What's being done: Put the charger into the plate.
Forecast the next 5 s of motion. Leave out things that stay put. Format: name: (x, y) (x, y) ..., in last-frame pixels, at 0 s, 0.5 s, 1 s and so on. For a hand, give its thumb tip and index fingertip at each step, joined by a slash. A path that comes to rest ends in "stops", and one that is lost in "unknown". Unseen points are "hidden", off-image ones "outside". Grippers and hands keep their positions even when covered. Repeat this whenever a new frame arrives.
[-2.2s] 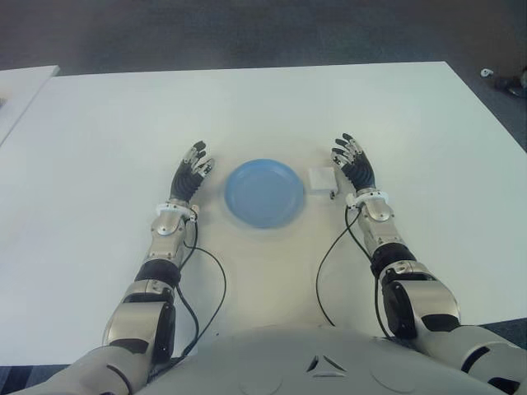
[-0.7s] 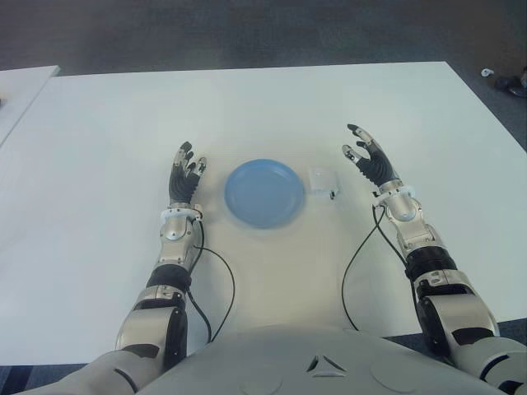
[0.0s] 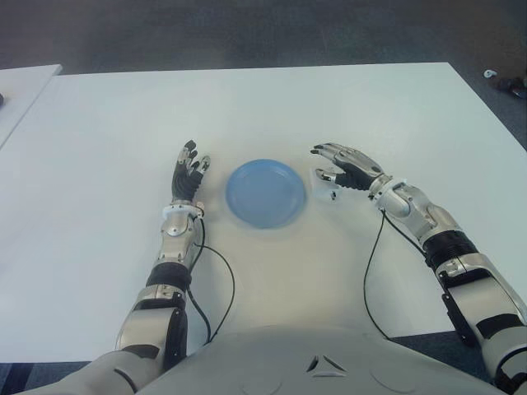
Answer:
right robot hand: (317, 171)/(314, 147) (306, 181)/(301, 156) (304, 186)/(299, 160) (303, 189)/(299, 160) (304, 188)/(302, 156) (306, 180)/(307, 151) (310, 166)/(311, 136) (313, 165)/(315, 133) (316, 173)/(316, 141) (319, 180)/(317, 148) (319, 185)/(318, 153)

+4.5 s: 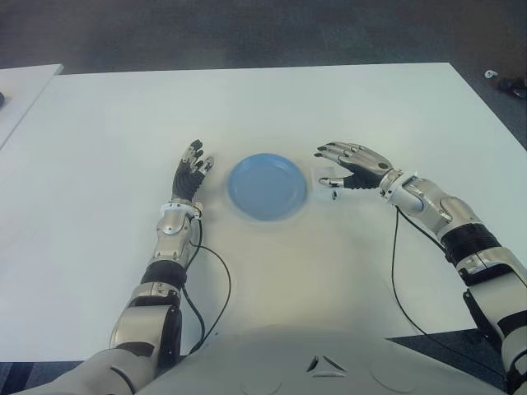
right robot hand: (319, 180)/(317, 148) (319, 185)/(318, 153) (319, 189)/(320, 158) (319, 189)/(320, 158) (318, 188)/(319, 156) (320, 190)/(319, 157) (324, 195)/(321, 159) (327, 198)/(322, 161) (328, 198)/(323, 161) (328, 197)/(322, 159) (328, 195)/(328, 161)

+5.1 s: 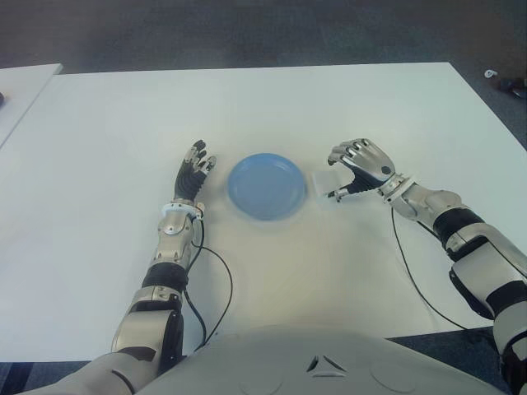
right robot hand: (328, 195)/(329, 162) (329, 195)/(329, 163) (330, 194)/(328, 165) (334, 193)/(331, 165) (342, 191)/(339, 163) (349, 189)/(346, 161) (349, 186)/(348, 156) (340, 184)/(341, 146) (328, 184)/(332, 143) (321, 169)/(336, 139) (314, 155)/(341, 135)

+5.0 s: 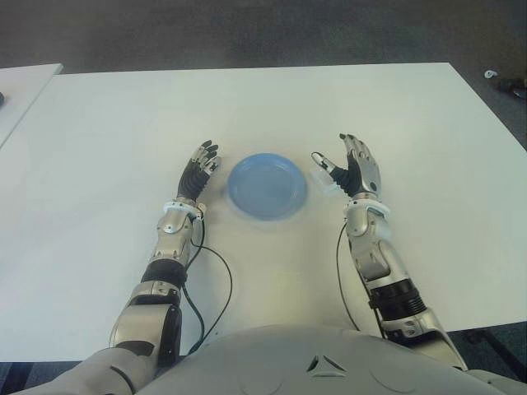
right robot hand: (314, 155)/(341, 135) (307, 158)/(336, 142) (301, 160)/(331, 148) (300, 164)/(331, 151) (299, 167)/(331, 154) (299, 170)/(331, 156) (299, 176)/(330, 160) (299, 175)/(329, 158) (302, 173)/(333, 155) (305, 171)/(336, 154) (307, 170)/(338, 153)

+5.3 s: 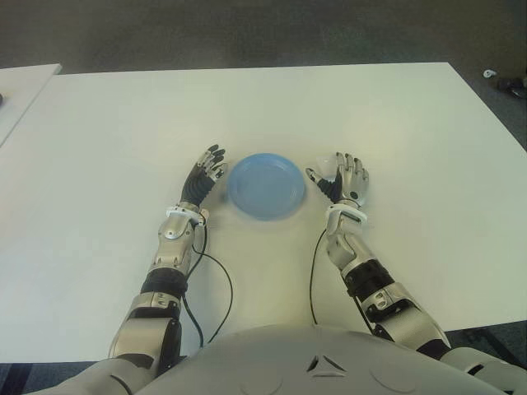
right robot hand: (307, 170)/(338, 153) (306, 170)/(337, 152) (307, 167)/(339, 149) (307, 165)/(339, 145) (305, 164)/(336, 142) (305, 162)/(337, 142) (306, 160)/(339, 142) (311, 160)/(343, 146) (316, 158)/(348, 148) stops

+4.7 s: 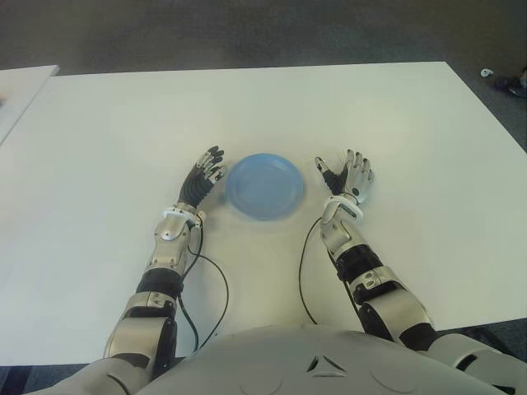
white charger: (335, 166) (335, 166) (334, 165) (330, 166) (328, 167) stops
right robot hand: (317, 158)/(349, 150) (316, 158)/(348, 151) (315, 159)/(347, 151) (309, 160)/(339, 151) (305, 161)/(336, 151) stops

